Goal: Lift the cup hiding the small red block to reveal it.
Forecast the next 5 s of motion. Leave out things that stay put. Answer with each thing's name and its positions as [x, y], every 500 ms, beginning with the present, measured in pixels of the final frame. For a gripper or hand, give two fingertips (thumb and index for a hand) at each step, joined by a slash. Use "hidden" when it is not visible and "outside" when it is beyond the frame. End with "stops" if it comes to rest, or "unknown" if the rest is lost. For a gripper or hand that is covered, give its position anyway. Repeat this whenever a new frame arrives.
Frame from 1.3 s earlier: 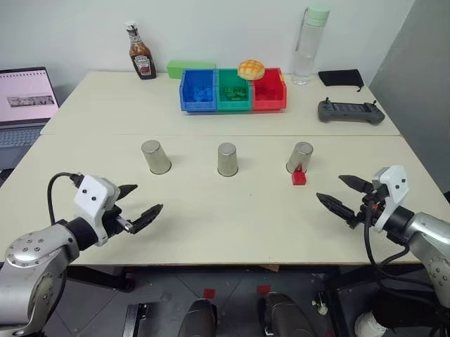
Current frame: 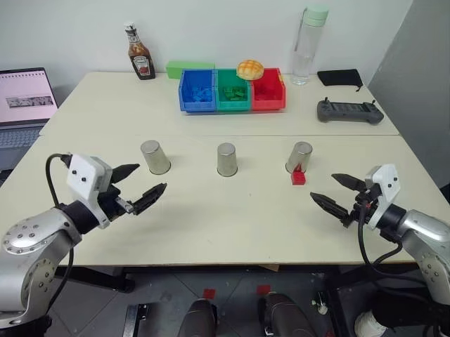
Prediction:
steel cup: [300, 157] [298, 150] [301, 164] [257, 159] [229, 156] [226, 157] [226, 157] [226, 157] [231, 144] [244, 133] [251, 140]
steel cup: [227, 159] [227, 159] [227, 159] [266, 162] [288, 161] hidden [290, 159] stops
small red block: [298, 178] [298, 178] hidden hidden hidden hidden hidden hidden hidden [226, 162] [226, 162]
left gripper: [140, 165]/[167, 184] [142, 175]/[167, 196] [143, 179]/[167, 201] [142, 180]/[165, 202] [143, 180]/[167, 201] [152, 180]/[174, 202] [160, 178]/[180, 202] [162, 178]/[182, 202] [163, 178]/[183, 202] [164, 176]/[184, 201] [156, 174]/[177, 198]
right gripper: [331, 175]/[310, 192] [330, 180]/[310, 198] [331, 180]/[310, 200] [331, 181]/[311, 200] [320, 178]/[301, 198] [280, 153]/[259, 171] [242, 137]/[223, 152] [229, 137]/[214, 150] [232, 127]/[218, 138] [245, 115]/[231, 125] [254, 112]/[235, 127]
hand on the left: outside [311, 143]/[287, 140] [315, 165]/[291, 163] [267, 161]/[246, 159] [305, 127]/[292, 125] outside outside outside outside outside outside
hand on the right: outside outside [276, 84]/[253, 97] [279, 137]/[266, 139] outside outside outside outside outside outside outside

